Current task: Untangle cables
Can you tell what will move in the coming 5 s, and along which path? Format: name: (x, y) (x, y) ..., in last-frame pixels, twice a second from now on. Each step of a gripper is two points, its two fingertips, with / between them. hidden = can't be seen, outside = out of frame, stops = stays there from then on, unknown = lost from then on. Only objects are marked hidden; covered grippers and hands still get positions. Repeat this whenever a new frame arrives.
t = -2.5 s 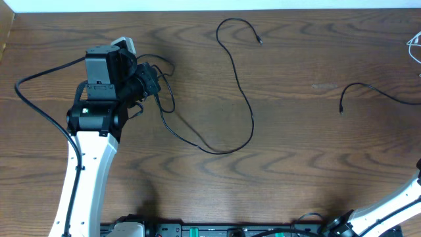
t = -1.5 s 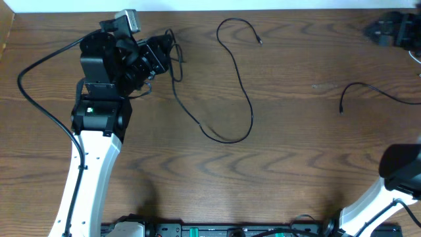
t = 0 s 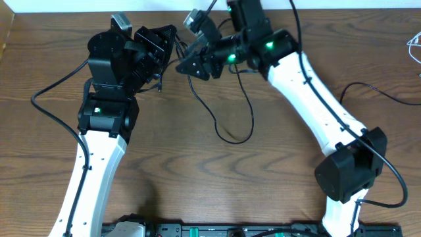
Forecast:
long black cable: (220, 78) (237, 73) (274, 61) (331, 45) (349, 62) (353, 69) (348, 80) (346, 87) stops
robot's left gripper: (173, 30)/(174, 29) (174, 54)/(177, 49) (165, 68)/(172, 61) (165, 68)/(172, 61) (166, 68)/(173, 62) (166, 68)/(173, 62) (166, 68)/(173, 62) (166, 71)/(174, 64) (167, 73)/(174, 66) stops
robot's right gripper: (178, 69)/(184, 58) (204, 59)/(204, 59) outside outside outside outside outside (331, 21)/(362, 15) (291, 46)/(310, 38) (289, 57)/(305, 47) (292, 64)/(302, 58)

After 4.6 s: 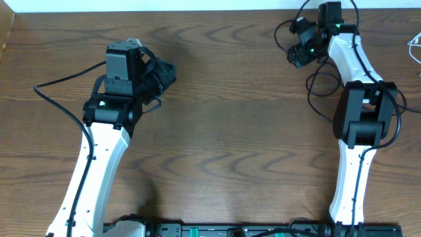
long black cable: (346, 87) (346, 88) (355, 89) (363, 90) stops
short black cable: (376, 95) (376, 95) (381, 97) (385, 98) stops
robot's left gripper: (167, 73)/(174, 66) (167, 75)/(174, 68) (166, 75)/(174, 69) (166, 75)/(174, 69) (166, 76)/(174, 69) (160, 87)/(180, 68) stops
robot's right gripper: (289, 60)/(304, 51) (296, 65)/(305, 60) (340, 70)/(347, 69) (388, 84)/(397, 87) (372, 56)/(390, 62) (347, 27)/(377, 27) (339, 32)/(372, 31) (330, 40)/(364, 36) (325, 55)/(366, 50) (325, 57)/(365, 52) (325, 43)/(366, 35)

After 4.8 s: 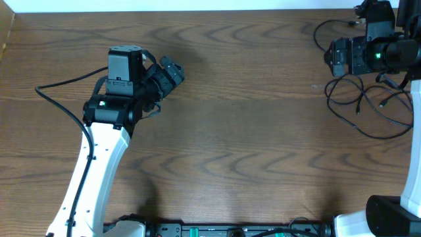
robot's left gripper: (159, 89)/(182, 69) (159, 89)/(182, 69) (159, 89)/(182, 69) (159, 89)/(182, 69) (159, 89)/(182, 69) (159, 89)/(182, 69) (159, 89)/(181, 68) (146, 88)/(170, 68) (129, 66)/(162, 59) (111, 102)/(146, 96) (108, 126)/(144, 122)
robot's right gripper: (325, 55)/(366, 50) (321, 46)/(362, 36) (318, 92)/(360, 81) (316, 124)/(357, 116) (310, 132)/(348, 125) (308, 135)/(345, 129) stops

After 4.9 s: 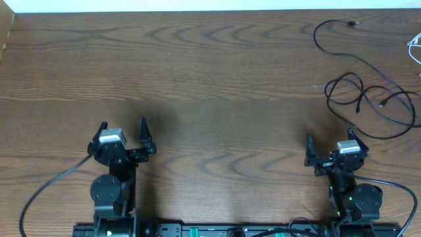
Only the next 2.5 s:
robot's left gripper: (108, 123)/(143, 119) (112, 131)/(146, 128) (116, 136)/(150, 133) stops

